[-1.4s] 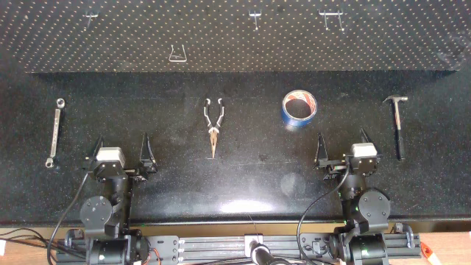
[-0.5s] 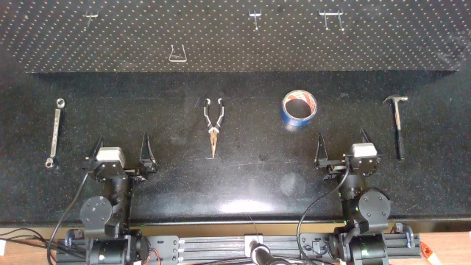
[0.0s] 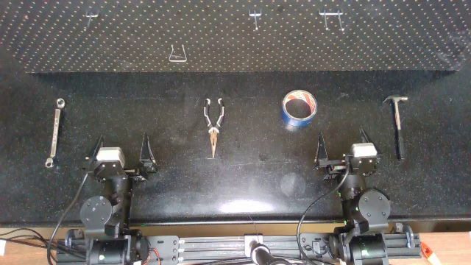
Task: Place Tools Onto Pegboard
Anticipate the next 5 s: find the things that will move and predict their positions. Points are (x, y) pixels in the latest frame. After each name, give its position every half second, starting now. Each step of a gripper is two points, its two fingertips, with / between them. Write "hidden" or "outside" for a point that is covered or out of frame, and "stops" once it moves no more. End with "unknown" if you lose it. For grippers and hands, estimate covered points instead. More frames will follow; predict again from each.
silver ring wrench: (55, 133) (55, 133) (55, 133) (55, 133) (55, 133) (55, 133) (55, 133) (55, 133) (55, 133) (55, 133) (61, 121)
left gripper: (102, 135)/(146, 132) (103, 135)/(148, 132) (105, 134)/(149, 131) (76, 143)/(121, 140) (27, 159)/(71, 156) (12, 157)/(53, 154) (29, 138)/(65, 136) (39, 136)/(70, 136) (48, 135)/(63, 135) (51, 135)/(58, 135) (58, 122)/(64, 122)

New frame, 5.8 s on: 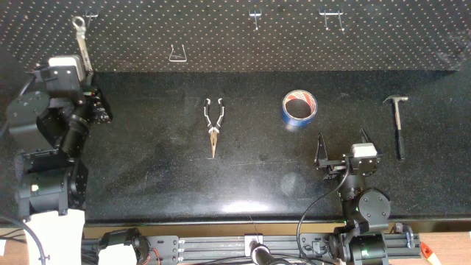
silver ring wrench: (88, 68) (91, 68) (96, 70) (102, 52) (105, 40) stops
left gripper: (86, 72)/(93, 71) (89, 73)/(96, 72) (93, 74)/(100, 73) (102, 96)/(128, 95) (113, 127)/(152, 127) (147, 142)/(187, 143) (185, 135)/(223, 134) (198, 115)/(232, 113) (201, 111)/(233, 111) stops

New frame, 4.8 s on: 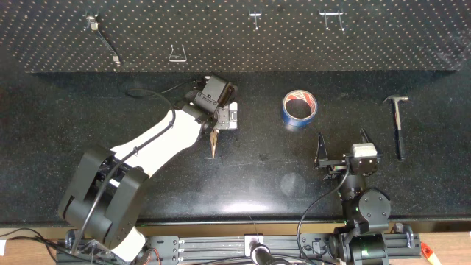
needle-nose pliers: (213, 126) (213, 126) (214, 126) (214, 126) (214, 126) (214, 126) (182, 127) (163, 28) (161, 44) (163, 45) (166, 44)
left gripper: (203, 112)/(233, 112) (203, 113)/(233, 113) (205, 113)/(229, 113) (206, 113)/(223, 113) (207, 113)/(222, 113) (207, 113)/(222, 113) (171, 107)/(190, 107) (147, 10)/(175, 7) (144, 25)/(172, 23) (144, 26)/(175, 25) (148, 25)/(178, 25)

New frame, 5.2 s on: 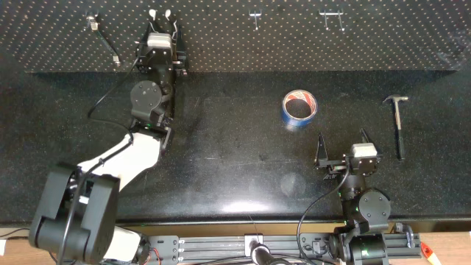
needle-nose pliers: (167, 43) (164, 39) (169, 40) (175, 46) (177, 50) stops
left gripper: (149, 25)/(180, 24) (145, 19)/(177, 18) (151, 20)/(181, 20) (133, 32)/(175, 33) (99, 72)/(149, 71) (79, 125)/(126, 119) (96, 134)/(140, 129) (103, 135)/(147, 131) (108, 135)/(152, 133) stops
right gripper: (320, 132)/(362, 128) (320, 132)/(362, 128) (320, 132)/(362, 128) (320, 132)/(362, 128) (320, 132)/(362, 128) (320, 132)/(362, 128) (320, 132)/(362, 128) (320, 132)/(362, 128) (317, 131)/(358, 127) (301, 124)/(339, 119) (284, 116)/(320, 112)

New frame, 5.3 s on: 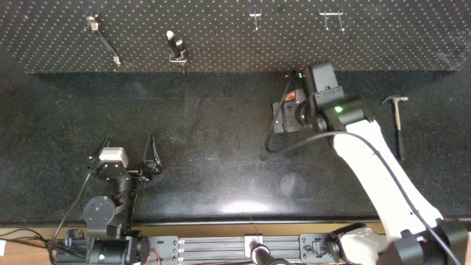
blue tape roll: (299, 108) (299, 108) (288, 87) (274, 60) (263, 37) (258, 31) stops
right gripper: (274, 112)/(308, 107) (271, 109)/(299, 107) (263, 92)/(284, 90) (254, 71)/(267, 68) (249, 55)/(258, 52) (261, 64)/(281, 55) (296, 84)/(323, 77) (344, 114)/(377, 111) (386, 138)/(418, 134) (391, 138)/(417, 134) (389, 134)/(412, 131)

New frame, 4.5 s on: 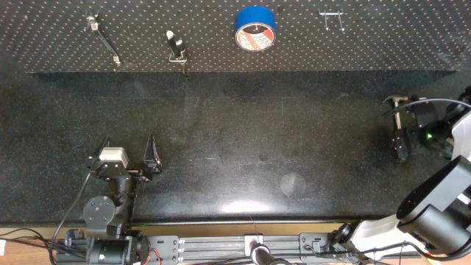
claw hammer with black handle: (398, 125) (398, 125) (398, 125) (398, 125) (398, 125) (398, 125) (398, 125) (394, 125) (394, 125) (379, 109) (364, 82)
right gripper: (391, 138)/(417, 134) (389, 134)/(412, 131) (386, 132)/(409, 130) (386, 133)/(408, 130) (388, 133)/(406, 130) (391, 133)/(404, 130) (394, 132)/(403, 130) (393, 132)/(400, 130) (392, 132)/(400, 130) (378, 125)/(385, 122) (364, 110)/(372, 107)

